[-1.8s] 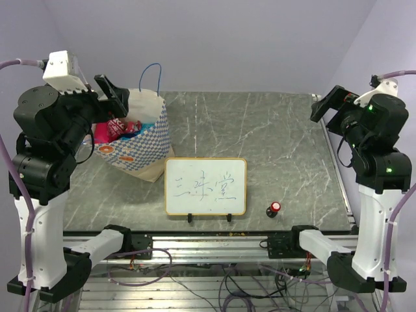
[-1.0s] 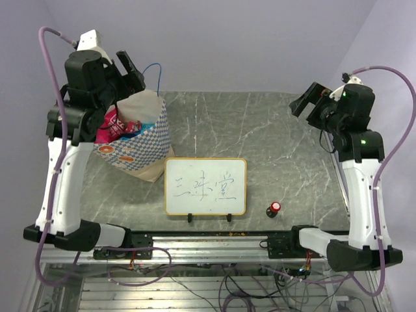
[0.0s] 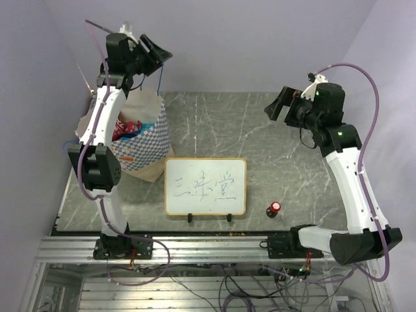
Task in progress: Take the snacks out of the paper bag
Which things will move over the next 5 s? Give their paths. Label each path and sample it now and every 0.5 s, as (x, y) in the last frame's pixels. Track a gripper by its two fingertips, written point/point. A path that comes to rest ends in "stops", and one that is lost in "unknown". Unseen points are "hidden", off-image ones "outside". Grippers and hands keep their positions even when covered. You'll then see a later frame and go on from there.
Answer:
checkered paper bag: (129, 135) (147, 126) (162, 117) (167, 111) (166, 110) (166, 109) (166, 109) (166, 109) (166, 109) (165, 107) (153, 100)
large red chips bag: (109, 129) (129, 114) (149, 104) (157, 100) (159, 98) (161, 98) (161, 98) (161, 98) (161, 98) (160, 96) (152, 88)
light blue snack bag: (138, 132) hidden hidden (162, 116) (166, 115) (167, 114) (167, 114) (167, 114) (167, 114) hidden (143, 96)
small red candy packet: (133, 127) hidden hidden (174, 105) (177, 105) (178, 105) (178, 105) (178, 105) (178, 105) (177, 104) (166, 100)
robot's left gripper: (164, 63)/(173, 55) (189, 59)/(192, 55) (230, 67)/(232, 65) (202, 64)/(213, 56) (122, 72)/(136, 60) (110, 103)/(117, 85) (112, 85)/(115, 71) (115, 77)/(117, 66) (117, 80)/(118, 74) (110, 67)/(110, 67) (107, 39)/(107, 39)
robot's right gripper: (266, 109)/(288, 114) (269, 111)/(292, 116) (269, 112)/(292, 117) (263, 112)/(285, 118) (251, 114)/(270, 121) (250, 114)/(269, 121) (240, 109)/(257, 116) (226, 81)/(235, 93) (210, 63)/(213, 73) (209, 66)/(210, 66) (195, 75)/(196, 75)

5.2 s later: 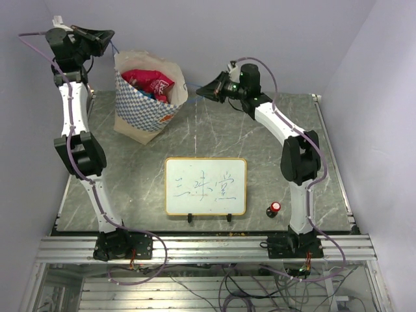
checkered paper bag: (148, 97) (165, 103) (170, 107) (171, 108) (172, 109) (173, 111) (174, 112) stops
large red chips bag: (148, 84) (167, 86) (176, 91) (178, 93) (179, 94) (180, 95) (182, 97) (183, 100) (185, 101) (194, 104) (205, 107)
light blue snack bag: (143, 96) hidden (163, 103) (164, 105) (165, 105) (167, 107) (169, 108) (170, 111) (171, 111) stops
small red candy packet: (161, 99) (173, 106) (180, 113) (181, 114) (181, 114) (183, 115) (185, 117) (186, 118) (187, 118) (188, 125) (190, 133)
robot's left gripper: (115, 31)/(115, 31) (170, 45)/(170, 45) (176, 64)/(176, 64) (176, 73)/(176, 73) (175, 77)/(175, 77) (177, 73)/(177, 73) (179, 75)/(179, 75) (188, 79)/(188, 79) (183, 79)/(183, 79) (174, 79)/(174, 79) (173, 85)/(173, 85)
robot's right gripper: (197, 92)/(197, 92) (211, 116)/(211, 117) (216, 129)/(216, 130) (230, 124)/(237, 125) (201, 113)/(214, 96) (177, 102)/(182, 83) (169, 98)/(175, 77) (167, 94)/(172, 81) (173, 93)/(173, 92) (184, 88)/(184, 87) (203, 81)/(203, 80)

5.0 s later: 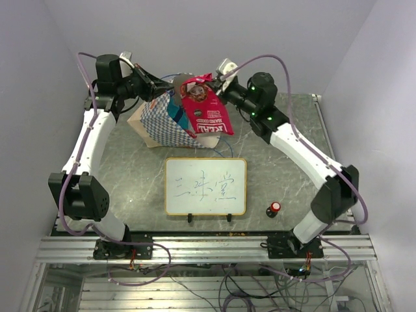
checkered paper bag: (176, 114) (176, 114) (176, 114) (176, 114) (176, 114) (175, 113) (174, 111) (161, 103) (161, 105) (171, 116) (173, 118)
large red chips bag: (205, 107) (266, 116) (265, 114) (266, 115) (275, 124) stops
light blue snack bag: (174, 113) (174, 114) (174, 114) (174, 114) (174, 114) (174, 114) (174, 113) (166, 107) (163, 107) (170, 116) (171, 117)
small red candy packet: (190, 133) (190, 135) (190, 135) (190, 135) (190, 135) (190, 134) (189, 133) (181, 127) (175, 128) (183, 136) (184, 137)
robot's left gripper: (172, 85)/(172, 85) (170, 89)/(170, 89) (170, 88)/(170, 88) (170, 88)/(170, 88) (170, 84)/(170, 84) (170, 82)/(170, 82) (171, 65)/(171, 65) (149, 31)/(149, 31) (167, 47)/(167, 47) (178, 84)/(178, 84) (176, 93)/(176, 93)
robot's right gripper: (206, 81)/(206, 80) (274, 89)/(275, 89) (265, 108)/(265, 108) (291, 104)/(294, 105) (289, 120)/(302, 125) (227, 122)/(241, 121) (210, 130)/(212, 130) (198, 119)/(199, 119) (192, 127)/(193, 127) (204, 130)/(210, 128) (197, 118)/(208, 110)

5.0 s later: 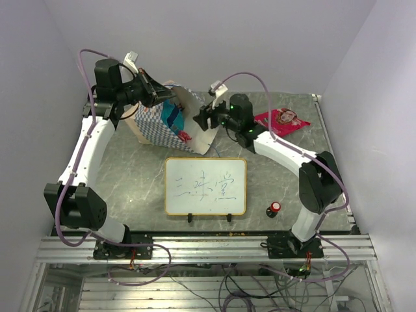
light blue snack bag: (171, 117) (171, 120) (172, 122) (177, 123) (183, 125) (188, 127) (209, 125) (259, 121) (283, 121) (281, 119) (279, 118)
small red candy packet: (184, 137) (184, 138) (184, 139) (188, 143) (196, 148) (200, 150) stops
robot's left gripper: (176, 93)/(176, 93) (180, 98)/(180, 98) (183, 105)/(183, 105) (182, 106)/(182, 106) (181, 102)/(181, 102) (181, 102)/(181, 102) (180, 99)/(180, 99) (179, 95)/(179, 95) (180, 95)/(180, 95) (180, 100)/(180, 100) (179, 100)/(179, 100)
robot's right gripper: (193, 118)/(203, 109) (164, 128)/(173, 117) (155, 119)/(167, 106) (173, 112)/(173, 112) (174, 120)/(175, 119) (186, 112)/(186, 111) (207, 110)/(208, 109) (267, 97)/(268, 97) (288, 105)/(289, 105) (270, 112)/(271, 111) (274, 101)/(274, 100)

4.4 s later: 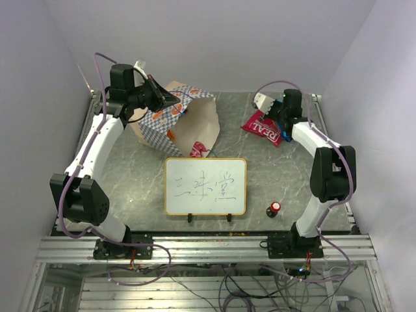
orange snack bag: (167, 130) (167, 130) (167, 130) (167, 130) (167, 130) (167, 130) (167, 130) (169, 130) (174, 127) (180, 118) (181, 119)
robot's left gripper: (180, 100)/(180, 100) (179, 100)/(179, 100) (179, 101)/(179, 101) (180, 100)/(180, 100) (180, 96)/(180, 96) (179, 102)/(179, 102) (179, 102)/(179, 102) (180, 101)/(180, 101) (178, 110)/(178, 110) stops
robot's right gripper: (274, 109)/(275, 108) (272, 105)/(272, 104) (271, 101)/(271, 100) (255, 111)/(262, 106) (234, 95)/(246, 89) (184, 130)/(191, 120) (169, 134)/(178, 119) (150, 134)/(160, 116) (171, 122)/(184, 112) (177, 126)/(189, 113) (182, 123)/(182, 122)

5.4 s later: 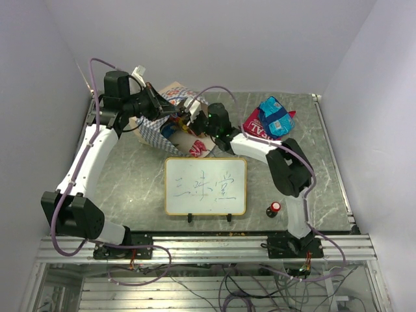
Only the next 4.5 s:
orange snack bag: (185, 122) (201, 121) (236, 120) (275, 106) (279, 106) (272, 109) stops
robot's left gripper: (178, 109)/(178, 109) (181, 106)/(181, 106) (182, 102)/(182, 102) (182, 100)/(182, 100) (182, 101)/(182, 101) (182, 101)/(182, 101) (181, 103)/(181, 103) (180, 106)/(180, 106) stops
robot's right gripper: (183, 121)/(184, 121) (200, 116)/(201, 116) (239, 114)/(240, 114) (275, 96)/(275, 96) (272, 99)/(273, 98) (255, 116)/(256, 115) (251, 118)/(258, 113) (220, 119)/(233, 109) (212, 123)/(219, 116) (216, 107)/(217, 107)

